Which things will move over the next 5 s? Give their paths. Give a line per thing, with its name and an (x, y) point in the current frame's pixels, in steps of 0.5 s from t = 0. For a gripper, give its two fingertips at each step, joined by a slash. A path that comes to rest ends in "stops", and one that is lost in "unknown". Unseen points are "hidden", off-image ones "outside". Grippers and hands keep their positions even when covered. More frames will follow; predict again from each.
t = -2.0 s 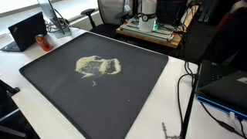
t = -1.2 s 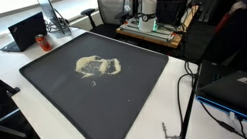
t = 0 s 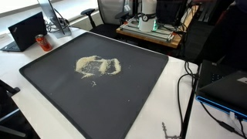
gripper: outside outside outside outside outside outside outside outside outside outside (139, 12)/(140, 12)

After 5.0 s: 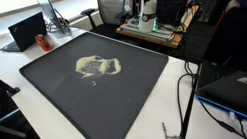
white scraper with markers: (142, 6) (143, 21) (140, 43) (140, 53) (136, 61) (136, 62) (135, 62) (134, 62) (127, 61) (112, 58) (98, 55)
gripper: (139, 12)/(140, 12) (141, 25)/(141, 25) (138, 42)/(139, 43) (139, 51)/(139, 52) (134, 58)/(135, 59) (134, 59)/(134, 59) (134, 59)/(134, 59) (134, 59)/(134, 59) (125, 59)/(125, 59) (105, 55)/(106, 55) (94, 51)/(94, 52)

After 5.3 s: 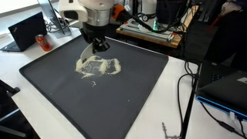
white scraper with markers: (88, 53) (74, 44) (62, 38) (66, 39) (70, 39) (76, 32) (83, 27) (86, 29) (86, 29) (86, 29) (87, 27)
gripper: (93, 51)/(94, 52) (80, 45)/(81, 45) (68, 40)/(68, 40) (64, 44)/(64, 44) (76, 42)/(76, 42) (84, 32)/(84, 33) (88, 31)/(88, 31) (90, 32)/(90, 32) (90, 32)/(90, 32) (90, 32)/(90, 32) (92, 30)/(92, 29)

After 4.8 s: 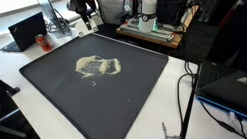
white scraper with markers: (86, 27) (89, 27) (91, 28) (91, 29) (91, 29) (92, 30) (95, 31) (96, 34) (97, 34) (98, 33) (98, 31)
gripper: (91, 30)/(91, 30) (94, 30)/(94, 29) (96, 31)/(96, 30) (100, 32)/(100, 31) (99, 32)/(99, 31) (96, 32)/(96, 32) (99, 34)/(99, 34) (100, 37)/(99, 37) (100, 40)/(100, 40) (101, 37)/(101, 37) (103, 34)/(103, 34)

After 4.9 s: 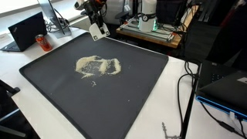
white scraper with markers: (99, 32) (94, 29) (88, 26) (89, 25) (91, 25) (92, 25) (93, 23) (95, 21) (95, 20) (94, 22) (95, 26)
gripper: (103, 34)/(103, 34) (100, 34)/(100, 34) (92, 31)/(92, 31) (87, 29)/(87, 29) (90, 28)/(90, 29) (97, 29)/(97, 29) (98, 25)/(98, 25) (100, 25)/(100, 25) (101, 27)/(101, 27) (96, 28)/(97, 28) (98, 30)/(98, 30)

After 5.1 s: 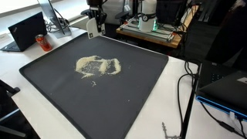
white scraper with markers: (96, 28) (89, 31) (82, 36) (83, 38) (82, 41) (81, 48) (82, 51) (83, 53) (84, 56) (84, 56) (86, 55)
gripper: (99, 32)/(99, 32) (92, 33)/(92, 33) (83, 38)/(84, 38) (84, 39)/(85, 39) (82, 42)/(82, 42) (79, 49)/(80, 49) (80, 50)/(81, 50) (82, 54)/(83, 54) (81, 57)/(82, 56) (82, 57)/(83, 57) (83, 56)/(84, 56)

